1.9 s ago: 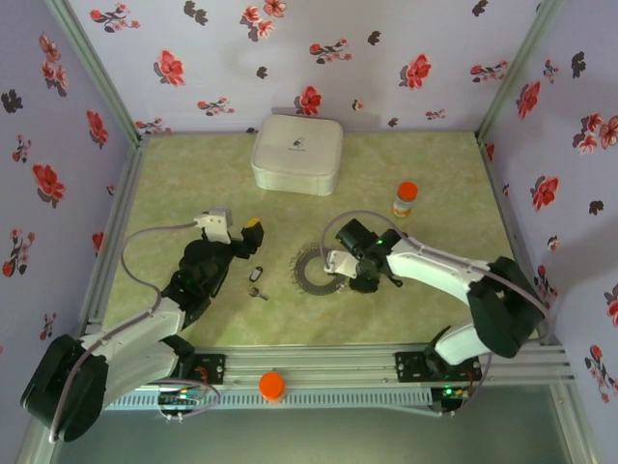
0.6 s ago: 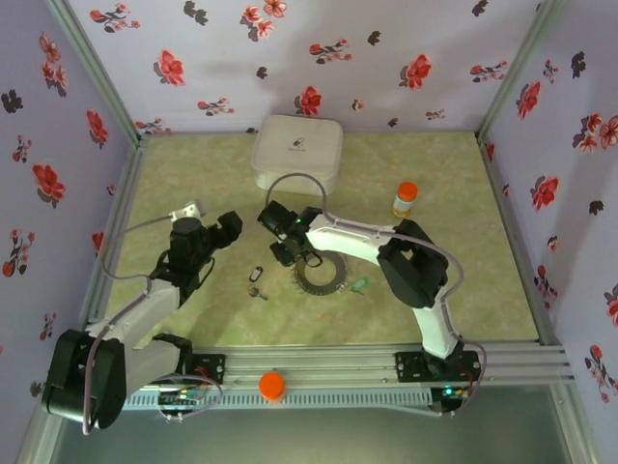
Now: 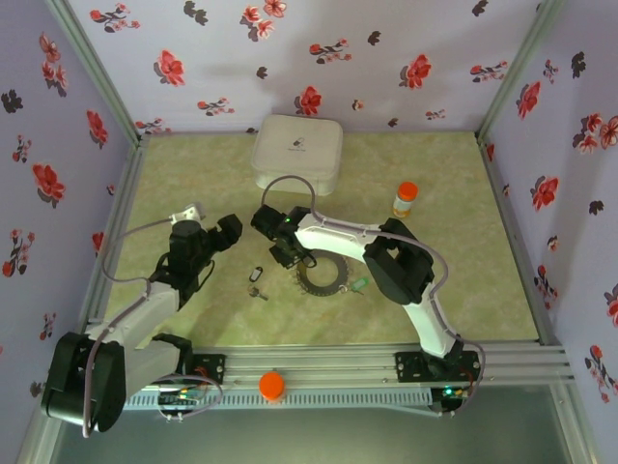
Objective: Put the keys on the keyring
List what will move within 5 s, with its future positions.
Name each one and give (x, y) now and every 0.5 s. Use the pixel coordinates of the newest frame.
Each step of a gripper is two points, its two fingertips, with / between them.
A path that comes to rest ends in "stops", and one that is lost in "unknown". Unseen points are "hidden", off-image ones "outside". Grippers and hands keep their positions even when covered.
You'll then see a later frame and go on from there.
key with green tag: (357, 287) (357, 287) (357, 287) (357, 287) (357, 287) (357, 286) (353, 284) (343, 284) (335, 285) (327, 287) (326, 288)
robot's left gripper: (213, 229)/(235, 218) (213, 229)/(235, 218) (214, 230)/(236, 218) (214, 230)/(236, 218) (213, 229)/(235, 218) (211, 229)/(233, 218) (230, 217)/(251, 221) (279, 241)/(286, 250) (295, 265)/(297, 272) (299, 271)/(301, 277) (299, 270)/(300, 275)
robot's right gripper: (291, 259)/(297, 255) (290, 260)/(297, 256) (295, 260)/(300, 257) (296, 259)/(300, 257) (296, 259)/(299, 257) (299, 258)/(299, 258) (305, 240)/(306, 239) (302, 259)/(303, 258) (306, 264)/(306, 263) (303, 266)/(303, 265) (301, 266)/(301, 266)

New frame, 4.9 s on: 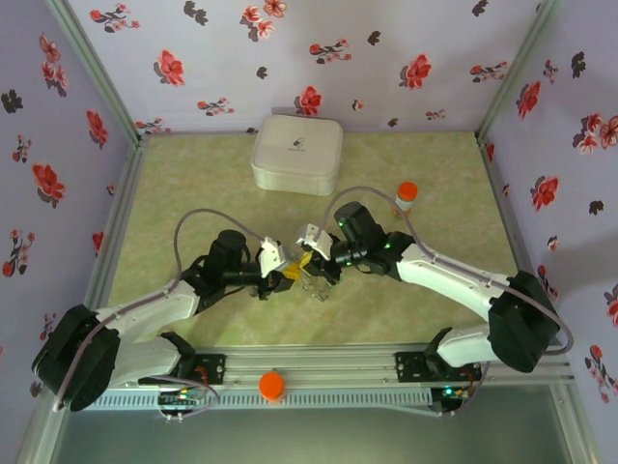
robot's left gripper: (299, 271)/(301, 277) (298, 267)/(300, 273) (302, 272)/(302, 273) (302, 270)/(303, 271) (305, 266)/(306, 267) (308, 265)/(308, 265) (303, 261)/(305, 269) stops
robot's right gripper: (300, 266)/(301, 266) (302, 268)/(302, 268) (300, 269)/(300, 269) (311, 259)/(315, 247) (314, 265)/(315, 258) (311, 264)/(311, 263) (310, 267)/(310, 267) (308, 268)/(308, 267) (319, 263)/(320, 252) (312, 265)/(313, 256) (314, 269)/(315, 259)

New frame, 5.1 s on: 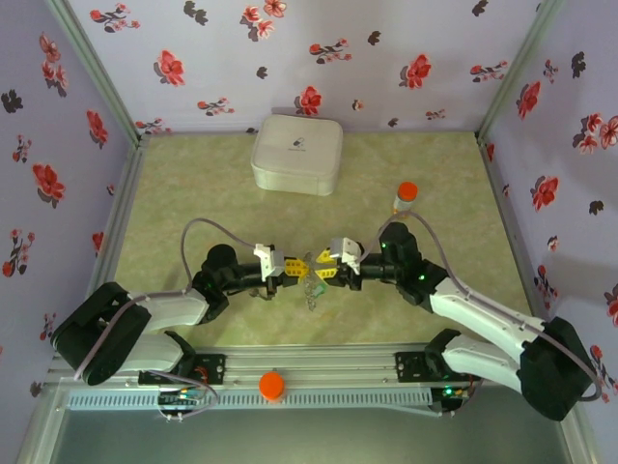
robot's right gripper: (317, 272)/(318, 261) (312, 270)/(313, 263) (311, 270)/(311, 269) (313, 274)/(313, 273) (321, 273)/(322, 261) (316, 269)/(317, 261) (316, 265)/(317, 264) (315, 273)/(315, 272) (315, 279)/(315, 260) (328, 263)/(334, 245) (328, 261)/(334, 245)

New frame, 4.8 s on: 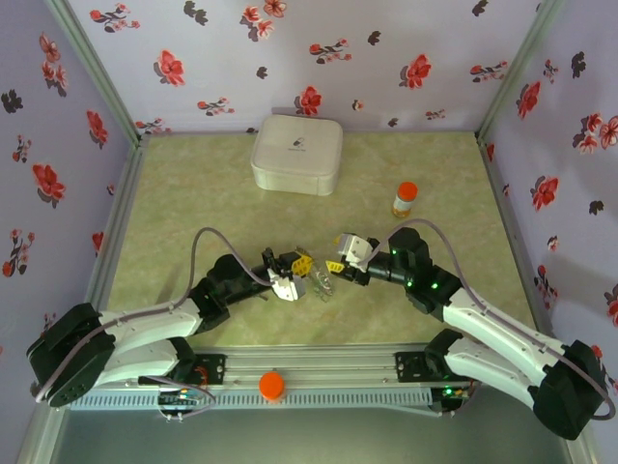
metal keyring disc: (315, 274) (308, 266) (306, 264) (310, 271) (312, 276) (310, 277) (311, 277) (300, 261) (265, 227) (214, 222) (217, 224)
key with green tag: (320, 289) (311, 286) (309, 287) (317, 295) (318, 302) (309, 301) (310, 300) (303, 288) (289, 254) hidden (235, 248)
robot's left gripper: (312, 260)/(312, 260) (309, 253)/(309, 254) (307, 256)/(307, 256) (310, 262)/(310, 263) (310, 263)/(310, 264) (310, 264)/(310, 265) (310, 266)/(310, 266) (302, 249)/(302, 250) (250, 206)/(251, 207) (206, 210)/(207, 210) (204, 211)/(204, 211)
robot's right gripper: (328, 261)/(334, 244) (322, 266)/(325, 254) (317, 260)/(319, 250) (314, 263)/(315, 253) (313, 266)/(314, 260) (313, 265)/(313, 264) (313, 268)/(313, 267) (324, 256)/(333, 234) (299, 239)/(313, 225) (257, 277)/(269, 261) (240, 282)/(249, 269)

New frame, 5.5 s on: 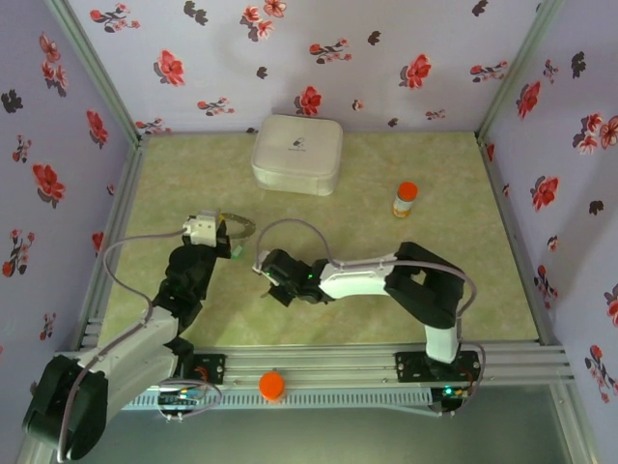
metal keyring disc: (230, 226) (255, 226) (248, 223) (252, 226) (267, 230) (273, 232) (275, 231) (277, 233) (278, 233) (281, 234) (287, 237)
key with green tag: (238, 249) (257, 249) (256, 251) (253, 247) (265, 249) (268, 251) (269, 251) (272, 254) (272, 254) (274, 255) (284, 256)
key with black tag: (277, 285) (280, 284) (279, 284) hidden hidden hidden hidden (338, 285) (337, 290) (335, 281) (324, 279)
robot's left gripper: (218, 214)/(219, 214) (246, 213)/(246, 213) (240, 209)/(241, 209) (241, 211)/(242, 212) (258, 215)/(258, 215) (265, 217)/(265, 217) (266, 215)/(267, 216) (268, 217)/(269, 217) (271, 217)/(271, 217) (274, 217)/(275, 218) (280, 222)/(280, 222)
robot's right gripper: (278, 281)/(278, 280) (304, 277)/(313, 271) (270, 285)/(284, 276) (290, 286)/(300, 278) (334, 281)/(345, 275) (324, 270)/(341, 270) (340, 280)/(355, 284) (342, 284)/(351, 287) (344, 278)/(345, 278) (332, 269)/(333, 269) (325, 274)/(325, 274)

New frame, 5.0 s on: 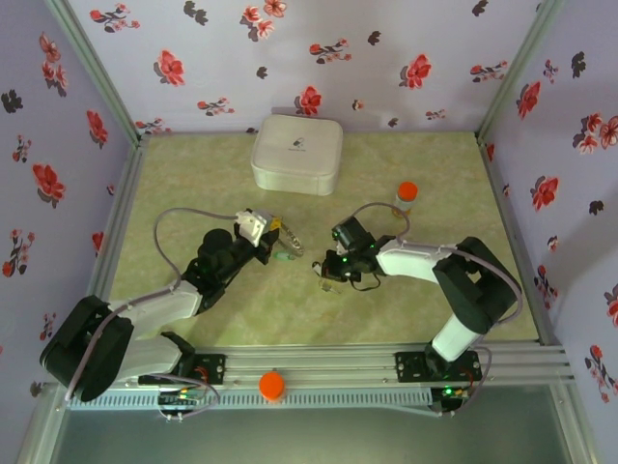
metal keyring disc: (287, 237) (287, 237) (287, 237) (287, 237) (287, 238) (288, 242) (295, 257) (299, 262) (300, 261) stops
key with green tag: (284, 256) (284, 256) (284, 256) (284, 256) (284, 257) (285, 261) (295, 278) (298, 283) (299, 282) (301, 281) (305, 283)
key with black tag: (324, 279) (324, 279) (324, 279) (324, 279) (325, 276) (326, 260) (322, 253) (310, 255) stops
robot's left gripper: (280, 222)/(280, 222) (279, 221)/(280, 221) (279, 221)/(280, 221) (279, 221)/(280, 222) (279, 221)/(280, 222) (279, 219)/(279, 219) (293, 244)/(294, 245) (298, 248)/(298, 248) stops
robot's right gripper: (325, 274)/(325, 274) (323, 275)/(328, 277) (325, 278)/(330, 279) (325, 277)/(328, 277) (326, 276)/(327, 276) (326, 255)/(327, 254) (325, 245)/(326, 245) (310, 252)/(310, 252) (301, 242)/(301, 242) (314, 246)/(315, 245) (310, 248)/(310, 247)

